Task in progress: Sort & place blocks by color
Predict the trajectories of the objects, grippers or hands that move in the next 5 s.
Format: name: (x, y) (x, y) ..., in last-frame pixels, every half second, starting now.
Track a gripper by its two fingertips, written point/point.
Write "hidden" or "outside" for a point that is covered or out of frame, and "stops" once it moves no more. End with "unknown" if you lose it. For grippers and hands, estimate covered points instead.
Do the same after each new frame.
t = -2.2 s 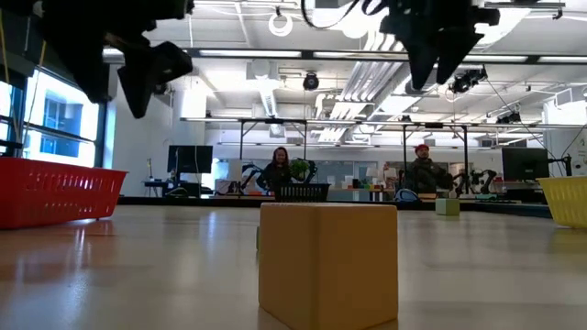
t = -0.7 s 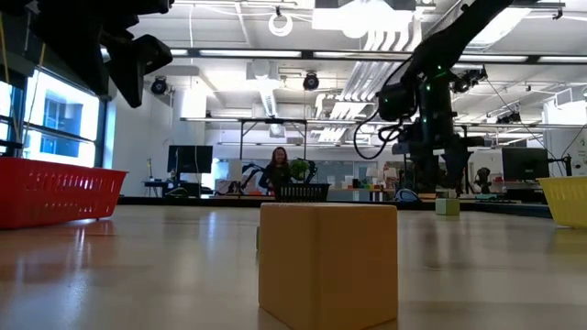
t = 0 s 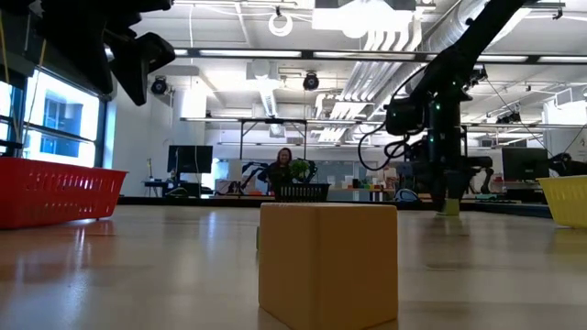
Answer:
green cube: (448, 207) (422, 199) (366, 166) (318, 149) (297, 154) hidden hidden hidden hidden hidden hidden
robot's left gripper: (140, 104)/(110, 95) (142, 103)/(113, 93) (142, 103)/(113, 93) (146, 100)/(117, 90) (143, 102)/(116, 90) (110, 101)/(80, 83) (43, 82)/outside outside outside outside outside
robot's right gripper: (441, 212)/(451, 211) (420, 206)/(429, 206) (360, 170)/(368, 170) (308, 137)/(316, 140) (289, 159)/(297, 163) (284, 155)/(303, 164) (261, 137)/(279, 151) (258, 133)/(276, 148) (258, 133)/(276, 148) (253, 135)/(272, 152) (256, 142)/(274, 158)

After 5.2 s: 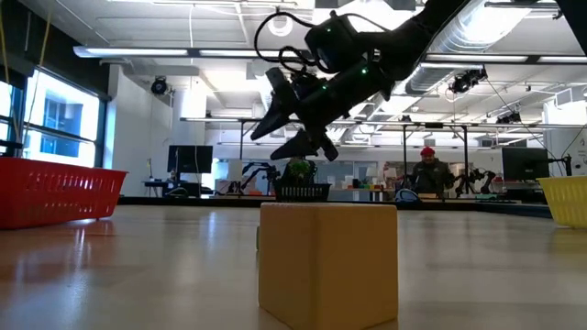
flat blue-grey block: hidden hidden hidden (45, 118) (47, 138) (52, 157) hidden hidden hidden hidden hidden
robot's left gripper: outside outside outside (50, 125)/(38, 125) (39, 145)/(43, 146) (47, 161)/(49, 167) (38, 155)/(38, 165) (46, 143)/(41, 150) (70, 125)/(67, 126) stops
robot's right gripper: (251, 139)/(268, 157) (230, 119)/(243, 142) (228, 112)/(238, 123) (228, 96)/(243, 122) (231, 92)/(247, 120) (241, 90)/(257, 120) (261, 64)/(280, 96) (278, 137)/(298, 155) (293, 208)/(310, 210) (307, 239)/(323, 232) (322, 263)/(334, 254)

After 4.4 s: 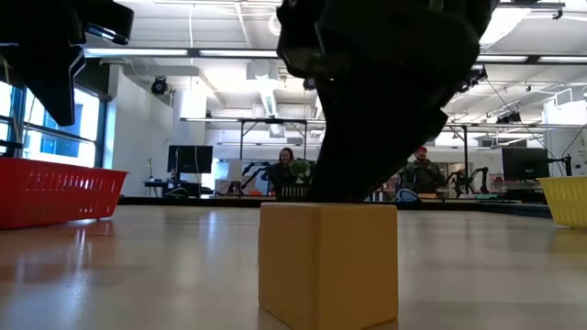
flat green block: hidden hidden hidden (276, 141) (293, 145) (300, 161) (301, 177) hidden hidden hidden hidden
robot's left gripper: (70, 125)/(67, 126) (70, 125)/(66, 126) (71, 125)/(66, 127) (73, 125)/(65, 126) (66, 123)/(54, 124) (62, 121)/(47, 120) (63, 121)/(48, 120) (61, 121)/(46, 120) (62, 121)/(47, 120) (63, 121)/(48, 119) (66, 120)/(51, 116)
robot's right gripper: (308, 233)/(323, 227) (318, 263)/(334, 252) (309, 231)/(316, 231) (271, 140)/(279, 142) (294, 147)/(301, 146) (297, 158)/(305, 159) (293, 178)/(307, 179) (282, 163)/(300, 167) (302, 143)/(319, 148) (317, 135)/(335, 143) (257, 94)/(282, 112)

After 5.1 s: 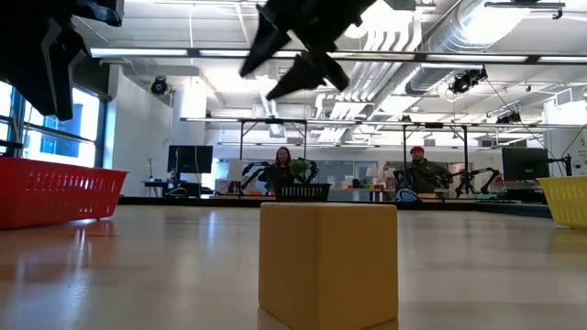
flat blue-grey block: hidden hidden hidden hidden hidden hidden hidden hidden (178, 153) (128, 103) (110, 74)
robot's left gripper: (67, 120)/(51, 116) (67, 120)/(51, 116) (68, 120)/(52, 116) (70, 119)/(54, 116) (74, 118)/(59, 116) (74, 118)/(59, 115) (74, 118)/(59, 115) (76, 118)/(56, 116) (80, 117)/(57, 114) (93, 109)/(68, 101) (104, 90)/(74, 70)
robot's right gripper: (244, 81)/(267, 100) (239, 84)/(261, 104) (256, 76)/(278, 92) (267, 127)/(294, 137) (263, 172)/(294, 179) (265, 210)/(296, 212) (277, 221)/(292, 221) (247, 206)/(261, 207) (164, 151)/(177, 160) (123, 106)/(135, 115) (101, 76)/(113, 84)

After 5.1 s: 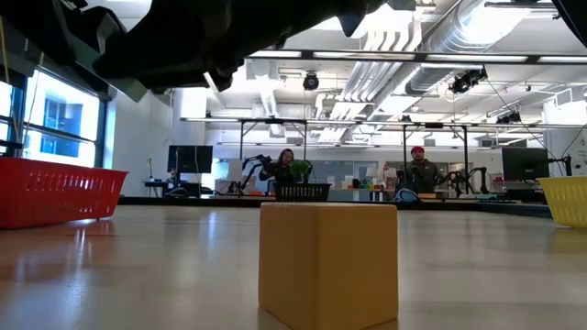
flat blue-grey block: (107, 69) (110, 70) (109, 73) (68, 103) (51, 133) (44, 155) hidden hidden hidden hidden hidden
robot's left gripper: (103, 89)/(72, 68) (98, 85)/(82, 75) (99, 84)/(80, 75) (64, 110)/(44, 105) (65, 127)/(59, 129) (33, 155)/(31, 160) (30, 155)/(26, 163) (26, 164)/(20, 164) (51, 118)/(38, 74) (72, 64)/outside (75, 65)/outside
robot's right gripper: (97, 70)/(109, 79) (97, 70)/(110, 80) (98, 73)/(116, 88) (97, 73)/(127, 96) (110, 96)/(139, 116) (129, 124)/(160, 144) (132, 105)/(160, 138) (208, 60)/(200, 130) (373, 91)/(277, 153) (379, 207)/(280, 203) (349, 258)/(273, 240)

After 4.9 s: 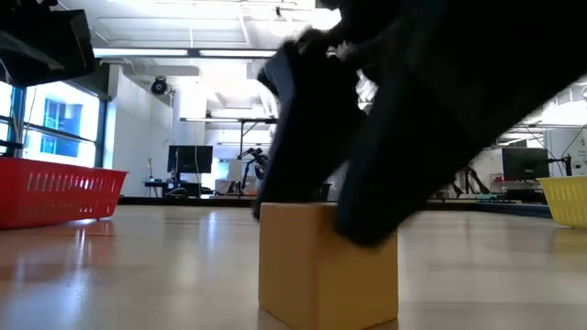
orange-yellow cube: (328, 266) (346, 246) (363, 226) (415, 172) (467, 117) (527, 127) (580, 136) hidden hidden hidden hidden
robot's left gripper: (75, 64)/outside (75, 67)/outside (79, 66)/outside (97, 67)/(63, 8) (98, 67)/(61, 9) (97, 67)/(59, 8) (97, 67)/(59, 8) (94, 67)/(56, 7) outside outside outside
robot's right gripper: (352, 243)/(270, 226) (337, 295)/(295, 280) (355, 247)/(341, 236) (413, 155)/(410, 147) (464, 129)/(461, 118) (506, 129)/(503, 118) (580, 143)/outside outside outside outside outside

